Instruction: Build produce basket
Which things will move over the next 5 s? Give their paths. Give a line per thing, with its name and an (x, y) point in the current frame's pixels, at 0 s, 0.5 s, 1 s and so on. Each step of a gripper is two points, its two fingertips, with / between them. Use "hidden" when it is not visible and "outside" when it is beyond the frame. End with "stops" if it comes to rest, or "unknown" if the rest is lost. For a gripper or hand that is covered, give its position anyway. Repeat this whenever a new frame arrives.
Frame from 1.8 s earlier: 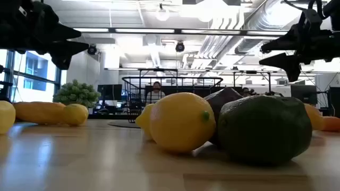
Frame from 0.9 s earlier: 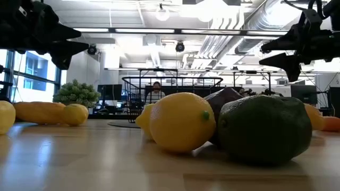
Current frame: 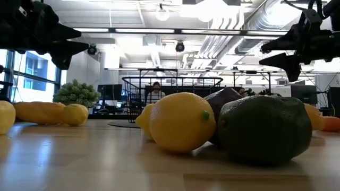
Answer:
robot's right gripper: (261, 50)/(259, 63) (261, 50)/(259, 63) (261, 50)/(259, 63) (261, 50)/(259, 63) (261, 50)/(259, 63) (266, 60)/(269, 72) (273, 63)/(284, 74) (273, 75)/(297, 89) (273, 94)/(299, 103) (271, 107)/(298, 112) (270, 117)/(294, 120)

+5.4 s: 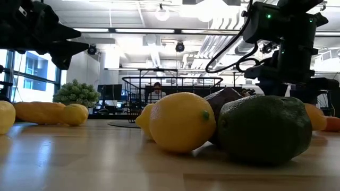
oval bread roll: (304, 117) (288, 98) (254, 63) (223, 51) (206, 55) hidden hidden hidden hidden hidden hidden
robot's right gripper: (274, 119)/(293, 122) (268, 101)/(282, 103) (238, 61)/(251, 65) (209, 46)/(219, 51) (195, 57)/(203, 60) (187, 82)/(194, 85) (185, 90)/(192, 93) (183, 88)/(196, 94) (180, 63)/(193, 72) (182, 36)/(194, 49) (179, 22)/(191, 41)

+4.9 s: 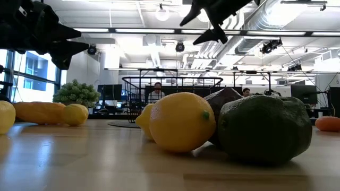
robot's left gripper: (90, 48)/(83, 38) (90, 45)/(84, 34) (92, 35)/(87, 22) outside (80, 9)/outside (76, 18)/(75, 4) (74, 38)/(74, 28) (75, 43)/(74, 32) (59, 62)/(64, 54) (47, 77)/(53, 75) (42, 84)/(46, 83)
robot's right gripper: (180, 25)/(192, 43) (177, 15)/(190, 36) (177, 11)/(191, 33) (177, 13)/(192, 34) (179, 16)/(194, 37) (180, 19)/(195, 39) (182, 22)/(197, 41) (183, 22)/(198, 42) (186, 31)/(202, 48) stops

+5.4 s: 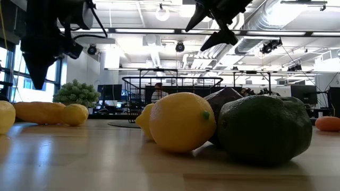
long bread loaf: (41, 113) (41, 113) (47, 111) (49, 111) (54, 111) (69, 99) (96, 74) (124, 48) (150, 32) (156, 52) hidden
robot's left gripper: (40, 90)/(40, 91) (41, 98)/(40, 102) (41, 108)/(41, 115) (42, 112)/(44, 119) (47, 112)/(47, 117) (61, 101)/(63, 104) (88, 77)/(92, 77) (119, 54)/(123, 52) (147, 40)/(152, 37) (150, 63)/(158, 60) (143, 75)/(153, 71)
robot's right gripper: (187, 32)/(200, 50) (186, 32)/(200, 50) (187, 30)/(199, 49) (188, 31)/(200, 50) (188, 31)/(201, 50) (188, 31)/(201, 50) (188, 33)/(202, 51) (188, 35)/(203, 52) (190, 40)/(204, 53) (193, 43)/(207, 53) (196, 34)/(209, 42)

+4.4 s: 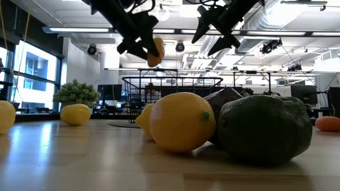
long bread loaf: (156, 52) hidden (151, 111) stops
green avocado: (265, 130) (265, 130) (265, 130) (265, 130) (265, 130) (265, 130) (265, 130) (265, 130) (265, 130) (268, 130) (282, 130)
robot's left gripper: (150, 59)/(158, 56) (145, 75)/(155, 72) (131, 55)/(140, 50) (113, 40)/(120, 31) (102, 34)/(102, 22) (96, 26)/(91, 10) (92, 23)/(87, 6) (93, 26)/(96, 10) (92, 25)/(97, 9) (92, 25)/(98, 10) (93, 26)/(100, 11)
robot's right gripper: (193, 43)/(207, 54) (196, 36)/(209, 44) (196, 31)/(209, 42) (203, 30)/(220, 45) (224, 19)/(249, 37) (249, 7)/(283, 26) (262, 14)/(294, 38) outside/(237, 32) outside/(248, 39) outside/(245, 84) (325, 117)/(245, 116)

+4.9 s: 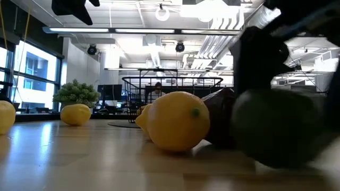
green avocado: (279, 129) (294, 135) (290, 134) (308, 112) (250, 80) (191, 47) (167, 46) (169, 62) (172, 77) (174, 93) hidden
robot's left gripper: (93, 26)/(100, 11) (93, 26)/(99, 11) (94, 26)/(99, 11) (93, 25)/(96, 9) (98, 27)/(98, 14) (101, 26)/(100, 15) (101, 27)/(105, 21) (98, 35)/(106, 31) (96, 37)/(107, 32) (97, 37)/(108, 29) (98, 34)/(109, 23)
robot's right gripper: (334, 121)/(246, 117) outside/(274, 137) (326, 149)/(295, 145) outside/(335, 131) (232, 7)/(238, 26) (174, 26)/(184, 32) (165, 50)/(172, 51) (173, 68)/(178, 69) (169, 81)/(173, 83) (170, 97)/(174, 99) (170, 98)/(177, 99)

